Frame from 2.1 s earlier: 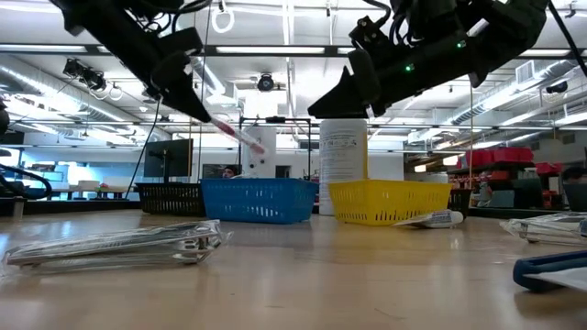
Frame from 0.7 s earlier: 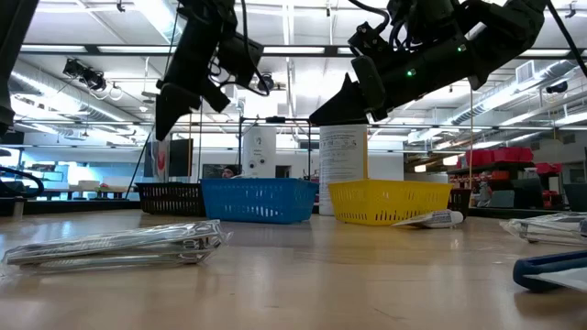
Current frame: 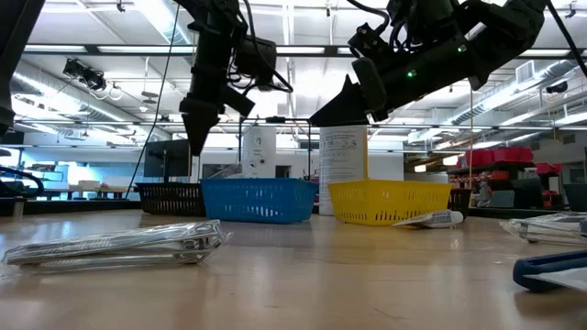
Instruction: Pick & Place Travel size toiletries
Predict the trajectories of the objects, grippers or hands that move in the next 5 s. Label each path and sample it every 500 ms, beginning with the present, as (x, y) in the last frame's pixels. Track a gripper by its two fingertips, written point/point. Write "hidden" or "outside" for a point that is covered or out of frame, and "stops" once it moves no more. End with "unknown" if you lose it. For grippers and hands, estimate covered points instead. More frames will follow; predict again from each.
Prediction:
small white tube: hidden hidden hidden hidden hidden hidden hidden (7, 238) (96, 203) (243, 144) hidden
wrapped metal nail clipper: (117, 247) (117, 247) (117, 247) (117, 247) (117, 247) (118, 246) (120, 246) (121, 246) (128, 245) (138, 244) (138, 244)
robot's left gripper: (198, 153)/(196, 156) (207, 122)/(204, 121) (208, 80)/(205, 71) (196, 90)/(187, 77) (159, 24)/outside (88, 117)/outside outside outside (49, 183)/(21, 178) (248, 150)/(248, 152) (256, 165)/(255, 166)
robot's right gripper: (310, 122)/(315, 124) (319, 140)/(324, 141) (318, 132)/(321, 137) (348, 136)/(343, 143) (325, 115)/(326, 120) (329, 108)/(330, 117) (331, 121)/(332, 128) stops

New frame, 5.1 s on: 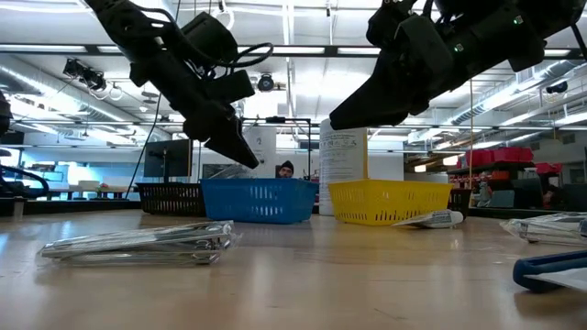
blue disposable razor: (561, 269) (561, 269) (561, 269) (558, 266) (548, 261) (506, 233) (387, 146) (365, 167) (391, 213) stops
robot's left gripper: (257, 165)/(255, 166) (258, 164)/(255, 166) (264, 158)/(263, 158) (264, 157)/(263, 158) (264, 157)/(264, 158) (264, 157)/(264, 158) (264, 157)/(264, 158) (265, 156)/(264, 157) (267, 154)/(266, 155) stops
robot's right gripper: (330, 120)/(331, 126) (334, 101)/(328, 115) (492, 132)/(447, 156) outside/(554, 247) outside/(561, 268) (546, 262)/(537, 261) (374, 136)/(373, 136) (368, 167)/(368, 166) (389, 194)/(388, 192) (365, 161)/(363, 161) (398, 134)/(396, 141)

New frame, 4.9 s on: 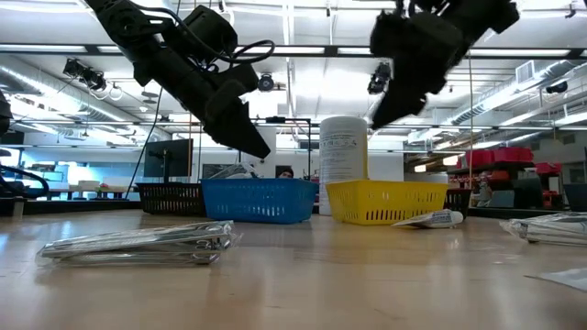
wrapped metal nail clipper: (555, 231) (555, 231) (555, 231) (556, 231) (515, 198) (446, 155) (432, 169) hidden hidden hidden hidden
robot's right gripper: (376, 123)/(375, 130) (498, 154)/(494, 165) (557, 209)/(543, 210) (575, 260)/(555, 254) (540, 243)/(534, 241) (410, 122)/(410, 118) (424, 172)/(426, 168) (423, 186)/(426, 181) (407, 184)/(411, 178) (347, 155)/(354, 152) (312, 128)/(318, 132)

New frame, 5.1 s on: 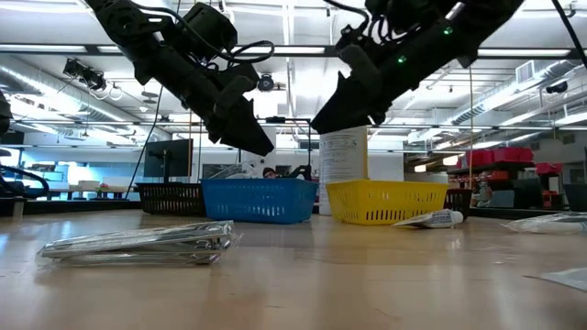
wrapped blue toothbrush: (569, 225) (569, 225) (569, 225) (569, 225) (569, 225) (569, 225) (569, 225) (570, 225) (571, 226) (560, 223) (482, 166)
robot's left gripper: (267, 153)/(272, 148) (270, 149)/(272, 144) (271, 147)/(272, 144) (271, 146)/(272, 142) (271, 145)/(271, 141) (280, 134)/(280, 130) (280, 134)/(280, 130) (280, 134)/(280, 130) (284, 127)/(285, 122) stops
robot's right gripper: (312, 127)/(317, 131) (326, 143)/(330, 148) (328, 146)/(332, 151) (327, 148)/(333, 152) (388, 187)/(385, 193) (524, 163)/(515, 164) (569, 215)/(558, 213) outside/(572, 217) outside/(577, 220) (572, 238)/(562, 236) (462, 128)/(459, 131)

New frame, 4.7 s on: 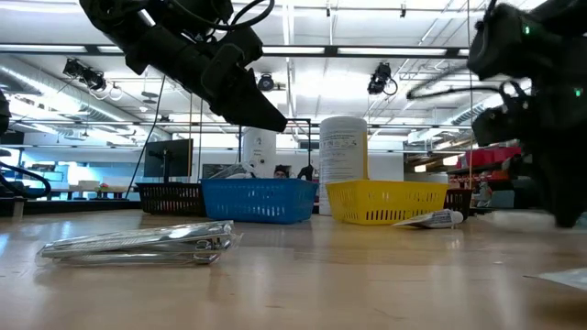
wrapped blue toothbrush: (552, 221) (436, 129) (341, 57) (330, 58) (317, 43) (307, 40) (304, 36) (302, 48) (287, 85) (235, 121) (210, 149)
robot's left gripper: (284, 127)/(285, 123) (288, 121)/(290, 113) (305, 76)/(309, 66) (307, 65)/(312, 53) (309, 57)/(313, 43) (309, 57)/(313, 43) (310, 55)/(312, 46) (310, 55)/(310, 53) (291, 104)/(292, 104) (229, 130)/(229, 131) (203, 156)/(202, 157)
robot's right gripper: (567, 229)/(563, 229) (375, 58)/(373, 60) (332, 46)/(332, 47) (322, 45)/(322, 47) (311, 26)/(311, 28) (302, 21)/(302, 24) (298, 20)/(299, 22) (298, 31)/(299, 36) (308, 64)/(310, 69) (318, 74)/(320, 79) (317, 73)/(320, 78)

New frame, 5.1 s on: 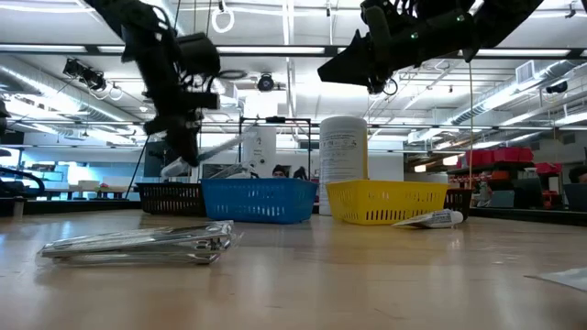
wrapped blue toothbrush: (207, 154) (207, 170) (207, 185) stops
white and red sachet: (574, 279) (574, 279) (574, 279) (574, 279) (574, 279) (574, 279) (574, 279) (574, 279) (568, 269) (444, 212) (329, 155)
robot's left gripper: (197, 166)/(196, 167) (191, 177)/(189, 180) (199, 172)/(197, 177) (223, 161)/(222, 165) (270, 116)/(269, 115) (273, 100)/(269, 92) (269, 101)/(265, 91) (265, 101)/(261, 91) (259, 99)/(253, 89) (260, 100)/(256, 89) (262, 104)/(264, 91)
robot's right gripper: (317, 73)/(320, 78) (317, 72)/(320, 77) (317, 71)/(320, 76) (317, 72)/(320, 77) (319, 77)/(321, 81) (320, 59)/(318, 65) outside outside/(573, 214) outside (526, 247)/(500, 241) (331, 168)/(333, 162)

